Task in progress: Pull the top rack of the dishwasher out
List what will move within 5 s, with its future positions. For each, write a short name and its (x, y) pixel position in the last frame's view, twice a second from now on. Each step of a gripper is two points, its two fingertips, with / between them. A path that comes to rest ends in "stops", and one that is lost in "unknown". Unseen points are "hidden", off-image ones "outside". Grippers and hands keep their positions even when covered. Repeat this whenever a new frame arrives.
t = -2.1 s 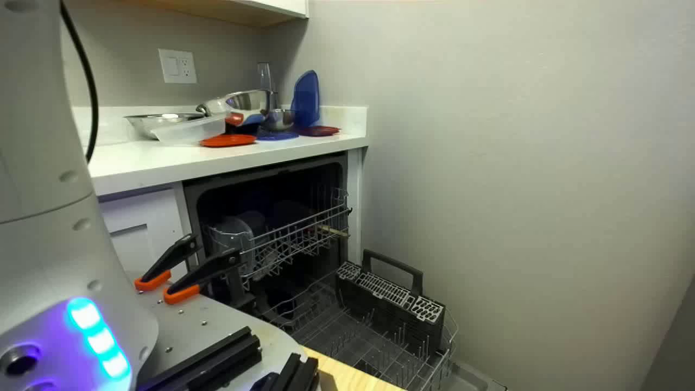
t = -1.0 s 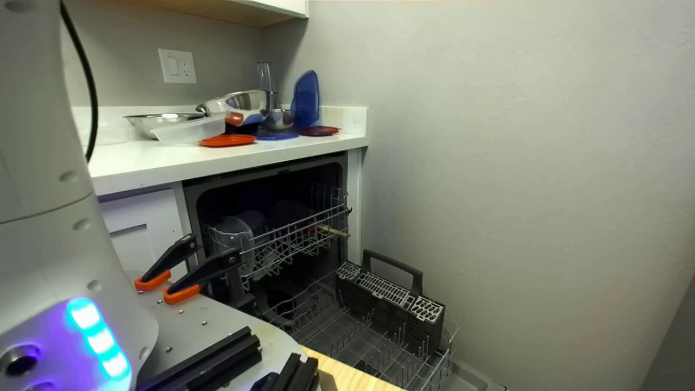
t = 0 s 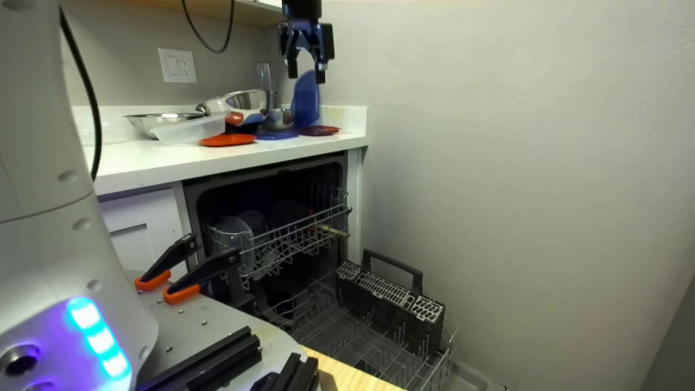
gripper: (319, 84)/(294, 79) (331, 144)/(309, 135) (337, 167)/(316, 158) (338, 176)/(318, 167) (343, 183)/(323, 174) (343, 183)/(323, 174) (341, 205)/(322, 196) (341, 220)/(323, 210) (335, 203)/(317, 194) (329, 220)/(312, 209) (328, 230)/(312, 218)

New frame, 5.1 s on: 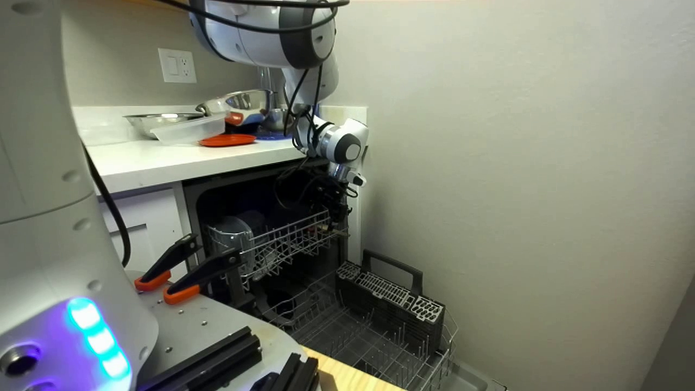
gray wire dish rack with containers and lids: (276, 234) (278, 235) (279, 236) (275, 232) (275, 232) (275, 233) (276, 233) (279, 235) (284, 238) (293, 243) (305, 250)
gripper: (328, 230)/(313, 218) (343, 228)/(328, 215) (337, 233)/(323, 219) (332, 223)/(319, 208) (321, 224)/(308, 208) (328, 231)/(315, 216) (331, 232)/(317, 218) (342, 238)/(327, 225) (356, 241)/(340, 229) (378, 249)/(361, 236) (401, 259)/(384, 245)

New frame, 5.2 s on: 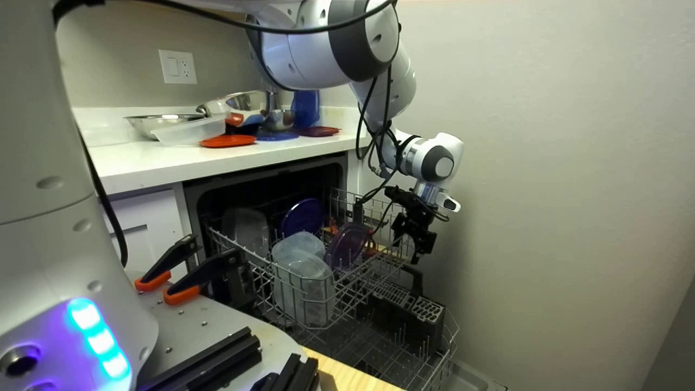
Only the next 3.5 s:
gray wire dish rack with containers and lids: (309, 253) (321, 259) (329, 265) stops
gripper: (413, 263)/(395, 249) (431, 271)/(413, 256) (441, 275)/(424, 259) (441, 274)/(425, 258) (418, 241)/(400, 228) (404, 218)/(385, 208) (397, 205)/(376, 197) (395, 203)/(373, 197)

